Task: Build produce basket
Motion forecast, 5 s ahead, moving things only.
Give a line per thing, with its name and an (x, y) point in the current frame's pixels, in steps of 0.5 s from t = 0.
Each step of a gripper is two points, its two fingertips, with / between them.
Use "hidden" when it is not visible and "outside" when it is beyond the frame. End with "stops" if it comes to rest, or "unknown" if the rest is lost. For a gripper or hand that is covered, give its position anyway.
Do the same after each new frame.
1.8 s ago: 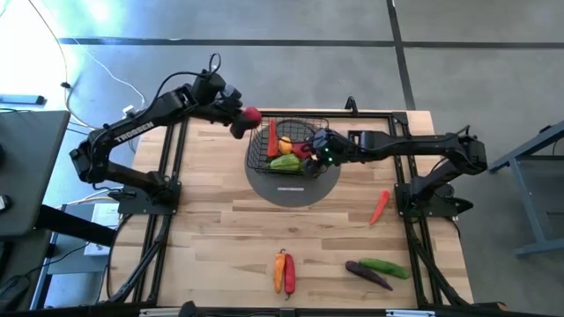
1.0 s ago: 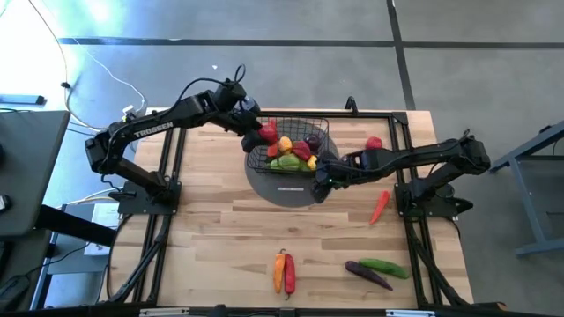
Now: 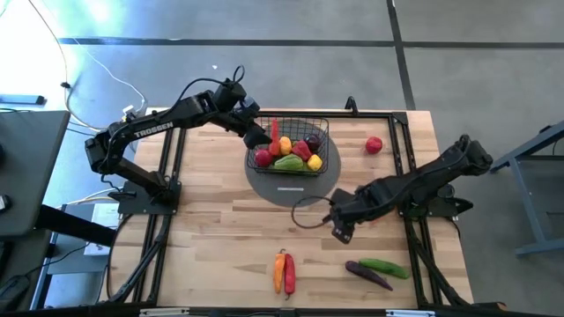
purple eggplant: (368, 275) (368, 275) (368, 275) (366, 274) (365, 273) (357, 260) (337, 228) (320, 197) (317, 168) (314, 140) (314, 131)
robot's left gripper: (265, 132)/(272, 141) (265, 133)/(272, 141) (265, 133)/(272, 141) (265, 133)/(272, 141) (265, 133)/(272, 141) (263, 135)/(270, 144) (260, 130)/(267, 143) (256, 134)/(262, 147) (252, 147)/(262, 158) (253, 165)/(265, 175) (252, 188)/(265, 197)
robot's right gripper: (339, 226)/(346, 214) (358, 254)/(361, 240) (361, 279)/(363, 263) (354, 275)/(358, 260) (348, 273)/(353, 260) (338, 261)/(339, 257) (320, 230)/(323, 227) (304, 175)/(307, 172) (297, 138)/(300, 135) (301, 123)/(304, 118) (301, 121)/(305, 116)

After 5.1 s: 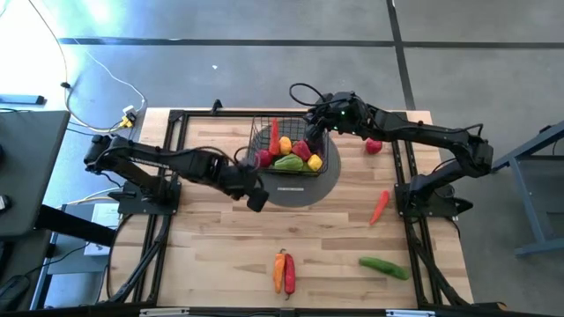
purple eggplant: (315, 130) (315, 130) (315, 130) (310, 142) (305, 155) (303, 160) stops
orange chili pepper: (279, 271) (279, 271) (279, 271) (279, 271) (279, 271) (279, 271) (279, 271) (279, 271) (275, 270) (268, 267) (262, 257)
robot's left gripper: (251, 192)/(265, 201) (247, 207)/(263, 214) (244, 215)/(260, 222) (251, 228)/(265, 237) (257, 243)/(271, 254) (261, 252)/(275, 262) (265, 254)/(279, 265) (267, 254)/(281, 264) (268, 258)/(282, 268) (260, 255)/(272, 264) (262, 256)/(266, 259)

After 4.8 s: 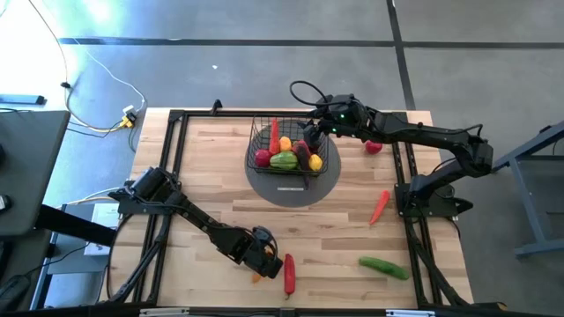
orange chili pepper: (263, 265) (261, 246) (268, 200) (267, 160) (268, 142) (274, 145) stops
robot's left gripper: (261, 256)/(268, 261) (264, 241)/(268, 244) (272, 194)/(276, 196) (269, 152)/(273, 154) (270, 128)/(274, 131) (270, 127)/(275, 131) (268, 125)/(277, 133) (269, 127)/(278, 136) (265, 119)/(274, 128) (262, 114)/(271, 123) (263, 114)/(272, 123)
robot's right gripper: (299, 122)/(307, 115) (296, 131)/(302, 122) (297, 128)/(305, 119) (298, 127)/(306, 118) (300, 129)/(308, 122) (306, 134)/(320, 126) (315, 139)/(333, 131) (333, 134)/(354, 130) (355, 130)/(377, 130) (362, 134)/(383, 136) (364, 139)/(384, 144)

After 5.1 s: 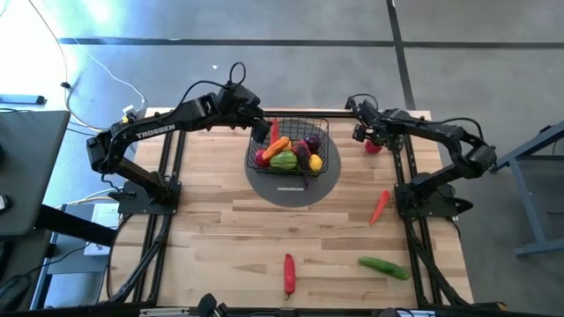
red pomegranate: (374, 145) (370, 144) (352, 130) (332, 120) (316, 136) (301, 151) (296, 156) (294, 159) stops
robot's left gripper: (263, 114)/(271, 123) (263, 114)/(271, 123) (260, 115)/(269, 124) (254, 119)/(262, 129) (254, 134)/(262, 146) (254, 145)/(261, 158) (256, 158)/(262, 172) (255, 174)/(261, 189) (250, 176)/(256, 190) stops
robot's right gripper: (364, 140)/(383, 146) (367, 144)/(379, 149) (350, 132)/(362, 134) (325, 120)/(336, 118) (303, 139)/(313, 135) (294, 146)/(307, 141) (289, 147)/(306, 141) (284, 162)/(299, 152) (302, 208)/(314, 193) (333, 239)/(342, 219) (361, 263)/(371, 242)

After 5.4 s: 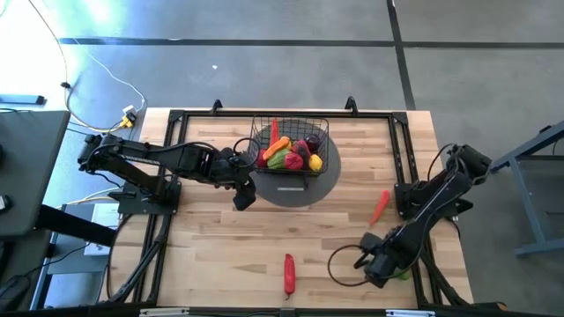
green cucumber: (384, 267) (387, 267) (368, 262) (349, 258) (319, 232) (296, 183) (296, 151) (301, 134) (306, 131) (301, 132) (299, 133)
robot's left gripper: (248, 174)/(255, 188) (248, 174)/(255, 188) (248, 174)/(255, 187) (248, 174)/(255, 187) (249, 166)/(255, 180) (249, 164)/(255, 179) (249, 165)/(255, 180) (248, 166)/(256, 179) (248, 166)/(256, 179) (248, 166)/(256, 180) (255, 185)/(256, 201)
robot's right gripper: (376, 274)/(386, 254) (379, 273)/(390, 258) (376, 271)/(383, 264) (352, 266)/(356, 263) (312, 232)/(315, 229) (291, 185)/(295, 182) (291, 150)/(294, 147) (297, 130)/(300, 126) (299, 130)/(305, 123) (296, 133)/(306, 126) (288, 153)/(299, 146)

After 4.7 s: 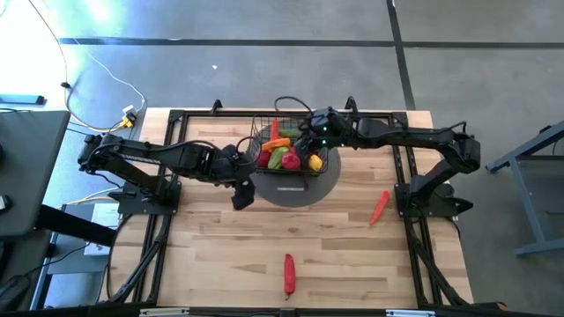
robot's left gripper: (250, 172)/(255, 187) (257, 195)/(256, 212) (244, 207)/(244, 224) (241, 209)/(241, 227) (246, 202)/(244, 220) (276, 223)/(265, 238) (284, 241)/(271, 252) (288, 254)/(274, 262) (292, 259)/(278, 266) stops
robot's right gripper: (292, 142)/(302, 135) (286, 166)/(296, 160) (289, 214)/(298, 207) (321, 217)/(335, 213) (340, 209)/(356, 210) (342, 205)/(358, 208) (341, 200)/(356, 202) (339, 200)/(354, 203) (337, 201)/(352, 204) stops

